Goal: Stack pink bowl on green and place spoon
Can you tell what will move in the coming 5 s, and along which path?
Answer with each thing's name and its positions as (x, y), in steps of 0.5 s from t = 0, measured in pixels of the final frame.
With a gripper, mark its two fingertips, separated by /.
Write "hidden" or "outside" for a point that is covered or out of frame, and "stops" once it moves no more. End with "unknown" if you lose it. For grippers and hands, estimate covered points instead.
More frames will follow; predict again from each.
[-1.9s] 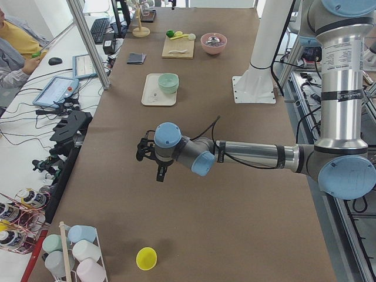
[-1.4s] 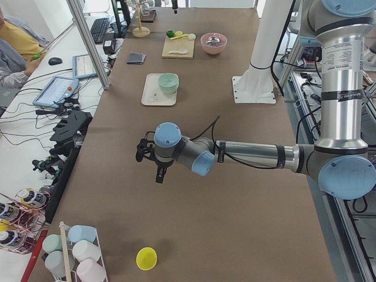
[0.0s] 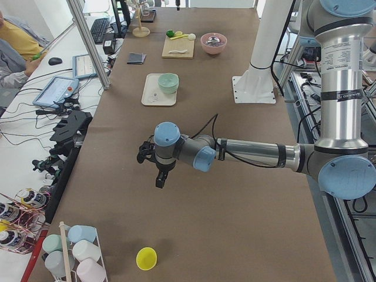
small pink bowl: hidden hidden (172, 146) (172, 145) (172, 144) (171, 140) (161, 103) (162, 86) (164, 77) (167, 78) (169, 80)
robot's left gripper: (162, 184)/(169, 167) (159, 177)/(166, 160) (158, 164)/(164, 149) (163, 154)/(168, 140) (167, 157)/(170, 148) (168, 149)/(168, 148) (162, 111)/(162, 111) (163, 87)/(163, 87) (166, 82)/(166, 82) (167, 81)/(167, 81) (170, 82)/(170, 75)
robot's right gripper: (178, 9)/(176, 5) (177, 13)/(176, 8) (175, 27)/(176, 23) (174, 35)/(175, 30) (174, 37)/(175, 32) (174, 37)/(175, 32) (175, 44)/(176, 39) (177, 51)/(177, 46) (177, 53)/(177, 48) (177, 53)/(177, 51) (175, 52)/(175, 51)

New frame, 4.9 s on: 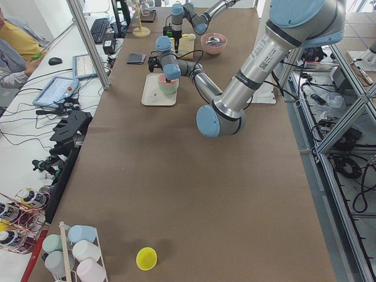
white spoon: (178, 52) hidden hidden hidden hidden hidden (165, 75) stops
robot's left gripper: (169, 82)/(169, 76) (172, 91)/(172, 78) (172, 114)/(174, 99) (172, 121)/(174, 106) (171, 122)/(174, 107) (170, 130)/(173, 114) (162, 156)/(169, 141) (165, 174)/(172, 157) (169, 185)/(176, 167) (168, 184)/(175, 166) (167, 182)/(175, 165)
robot's right gripper: (176, 52)/(176, 52) (168, 51)/(169, 50) (170, 61)/(170, 61) (168, 71)/(169, 71) (165, 73)/(166, 73) (161, 60)/(166, 56) (166, 30)/(167, 26) (175, 17)/(174, 12) (177, 15)/(175, 10) stops

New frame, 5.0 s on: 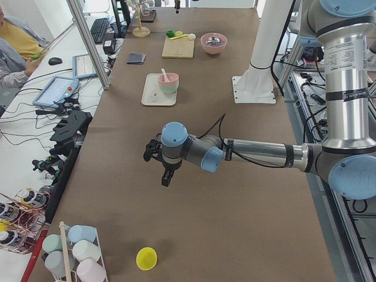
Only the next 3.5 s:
robot's left gripper: (167, 183)/(175, 165) (165, 184)/(172, 167) (161, 185)/(168, 168) (159, 184)/(165, 166) stops

